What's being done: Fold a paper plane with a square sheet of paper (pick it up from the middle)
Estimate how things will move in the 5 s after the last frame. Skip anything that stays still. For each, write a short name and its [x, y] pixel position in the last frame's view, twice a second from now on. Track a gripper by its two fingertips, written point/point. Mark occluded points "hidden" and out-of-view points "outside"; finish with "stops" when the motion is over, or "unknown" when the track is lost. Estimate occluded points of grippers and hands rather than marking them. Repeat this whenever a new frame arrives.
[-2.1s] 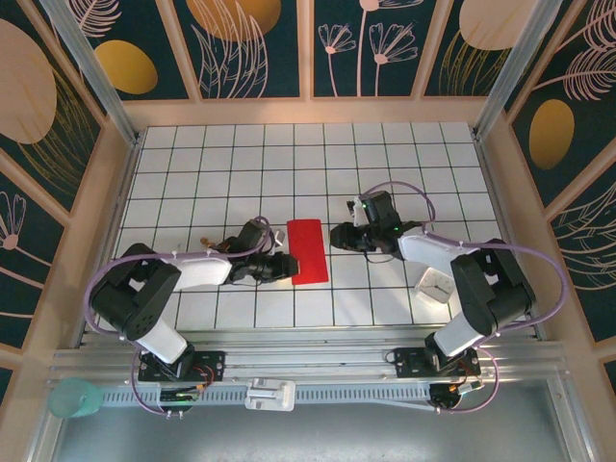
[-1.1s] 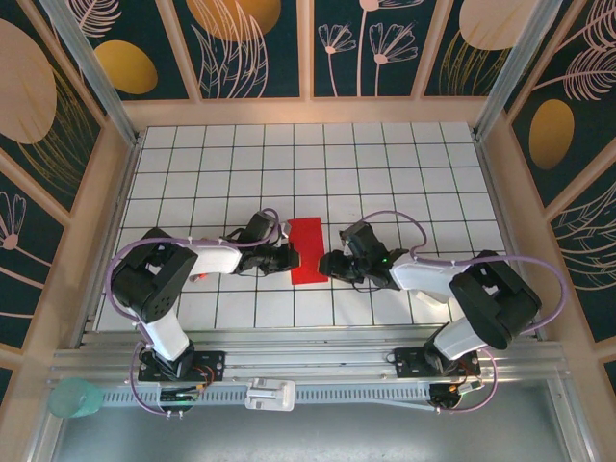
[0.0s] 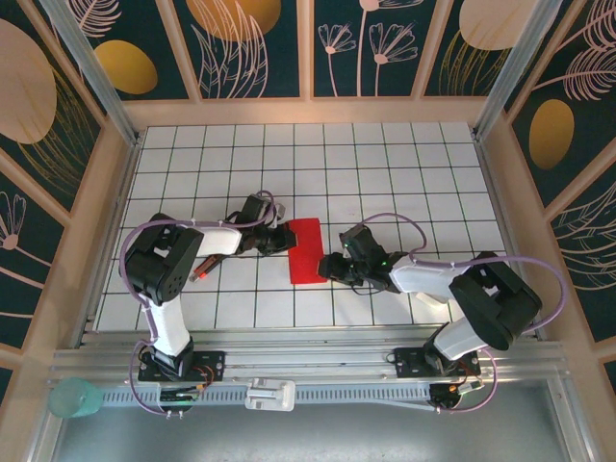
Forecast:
robot's right gripper: [320, 270]/[330, 273] [319, 272]/[329, 276] [318, 273]/[327, 277] [315, 273]/[324, 276] [316, 271]/[326, 274] [314, 271]/[324, 275] [308, 266]/[318, 270] [315, 270]/[326, 274] [314, 276]/[327, 281] [313, 275]/[327, 280] [311, 270]/[324, 276]

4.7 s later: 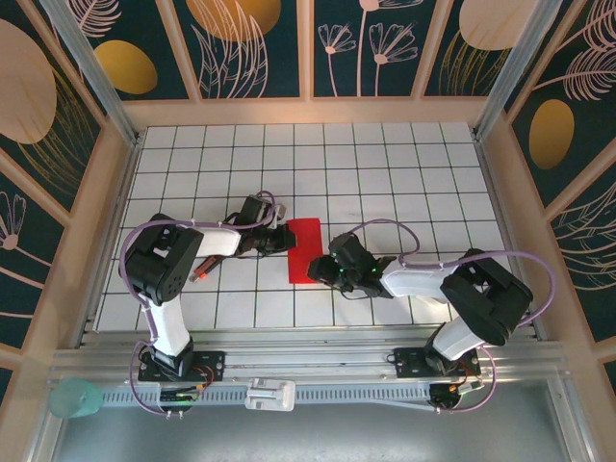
red folded paper: [306, 251] [306, 251] [306, 251] [306, 251] [306, 251] [305, 251] [307, 254] [306, 257] [307, 259] [307, 261] [321, 267]
robot's left gripper: [295, 243]/[295, 243] [295, 244]/[295, 244] [295, 244]/[295, 244] [294, 244]/[295, 244] [294, 244]/[295, 244] [294, 244]/[295, 244] [286, 238]/[297, 237] [301, 270]/[318, 285] [313, 264]/[323, 273] [319, 271]/[320, 271] [332, 274]/[332, 274]
robot's right gripper: [311, 272]/[324, 277] [315, 272]/[328, 278] [315, 273]/[329, 279] [312, 265]/[324, 270] [315, 256]/[322, 260] [316, 249]/[318, 250] [317, 251]/[317, 251] [317, 252]/[317, 252] [318, 256]/[318, 256] [318, 257]/[319, 258] [336, 239]/[342, 244]

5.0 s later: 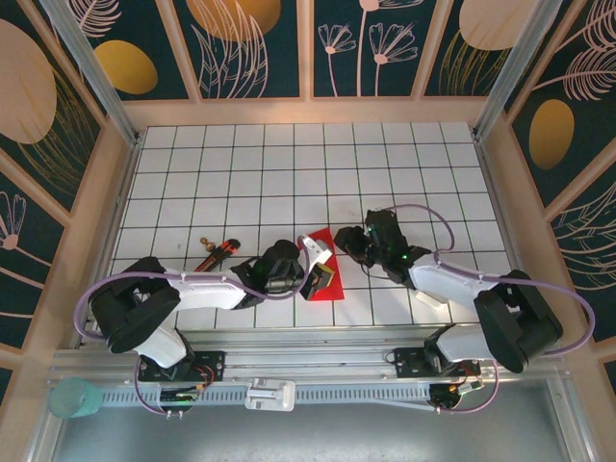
robot's left gripper: [332, 274]/[332, 274] [329, 279]/[329, 280] [320, 271]/[321, 271] [318, 268]/[318, 268] [314, 271]/[315, 271] stops
robot's right gripper: [336, 239]/[342, 244] [323, 245]/[325, 246] stops

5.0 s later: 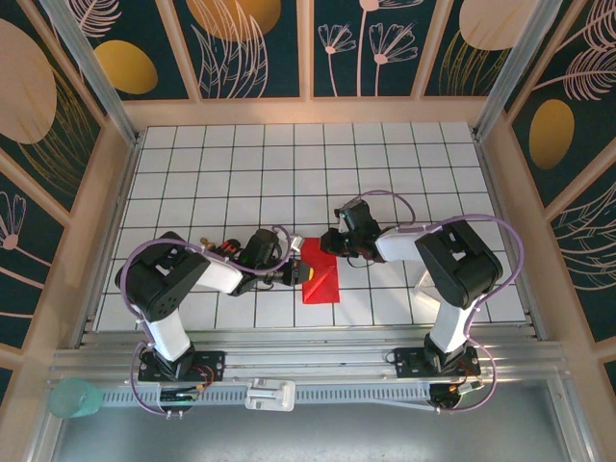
robot's right gripper: [322, 246]/[324, 246] [320, 245]/[324, 245] [323, 237]/[328, 238] [325, 289]/[327, 289] [327, 289]/[328, 290] [327, 289]/[328, 290] [327, 290]/[328, 290] [327, 289]/[328, 290] [326, 287]/[329, 287] [307, 289]/[308, 289] [307, 295]/[307, 295]

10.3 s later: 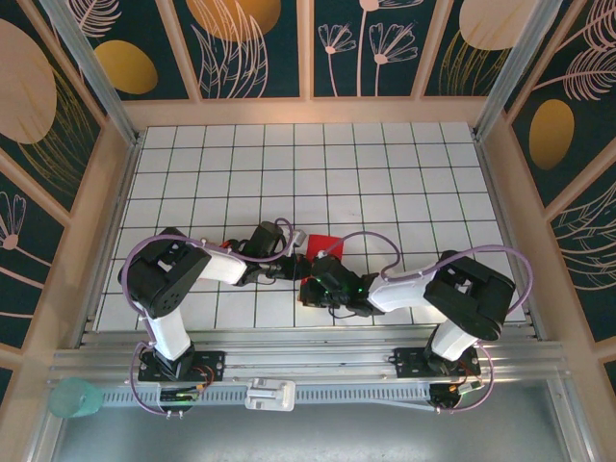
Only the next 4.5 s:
robot's left gripper: [313, 271]/[313, 271] [313, 271]/[313, 271] [313, 271]/[313, 271] [313, 271]/[313, 271] [313, 271]/[313, 271] [311, 270]/[316, 270] [295, 274]/[300, 274] [311, 293]/[311, 293] stops
robot's right gripper: [302, 295]/[302, 295] [299, 301]/[299, 301] [319, 277]/[319, 277] stops

